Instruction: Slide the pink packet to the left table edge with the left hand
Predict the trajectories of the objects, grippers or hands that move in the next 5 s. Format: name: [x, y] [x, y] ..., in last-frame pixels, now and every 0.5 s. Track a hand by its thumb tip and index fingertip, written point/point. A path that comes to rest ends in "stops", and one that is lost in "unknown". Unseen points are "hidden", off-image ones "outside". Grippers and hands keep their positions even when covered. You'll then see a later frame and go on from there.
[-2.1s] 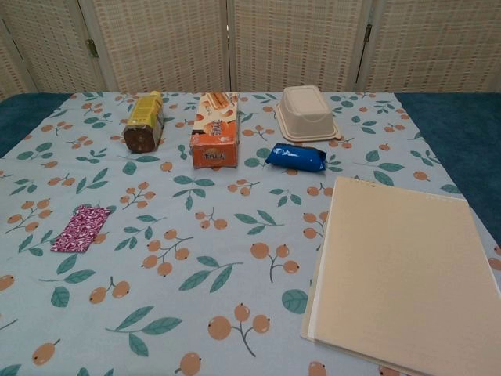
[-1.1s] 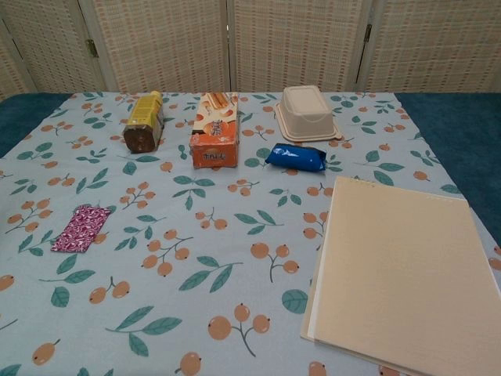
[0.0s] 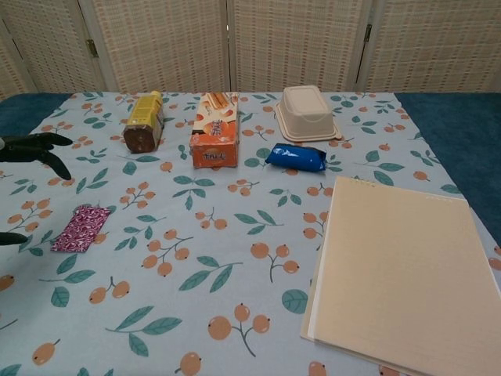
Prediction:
pink patterned packet: [81, 229] [81, 229] [81, 229] [79, 229] [64, 227] [38, 227] [17, 227] [2, 228] stops
pink patterned packet: hidden hidden hidden hidden [70, 229] [48, 229] [39, 229] stops
left robot hand: [27, 239]/[69, 178] [79, 237]/[99, 200] [90, 245]/[101, 215] [92, 257]/[100, 227] [78, 257]/[85, 230] [53, 253]/[59, 229] [31, 251]/[37, 229] [12, 250]/[15, 229] [2, 250]/[3, 227] [0, 250]/[2, 228] outside

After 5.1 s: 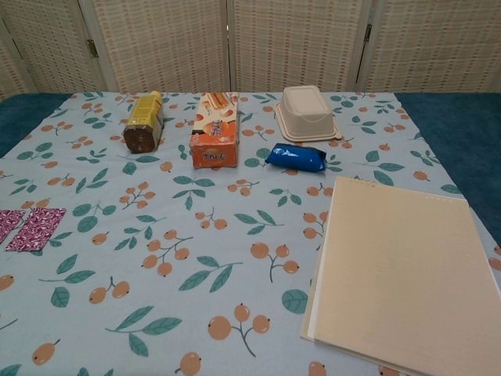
pink patterned packet: [36, 230] [36, 230] [36, 230] [36, 230] [36, 230] [36, 230] [36, 230] [36, 230] [34, 226] [11, 214] hidden
left robot hand: outside outside outside outside outside [4, 254]/[32, 195] [20, 259]/[51, 203] [25, 259]/[52, 205] [24, 253]/[48, 205] [6, 237]/[19, 194] outside

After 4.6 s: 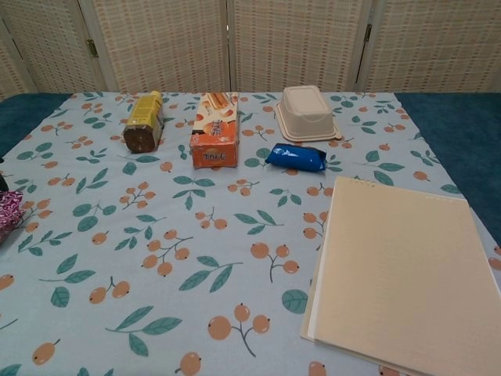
left robot hand: [0, 233]/[7, 190] outside outside outside [0, 254]/[5, 199] [0, 256]/[8, 203] [0, 255]/[10, 208] outside outside outside outside

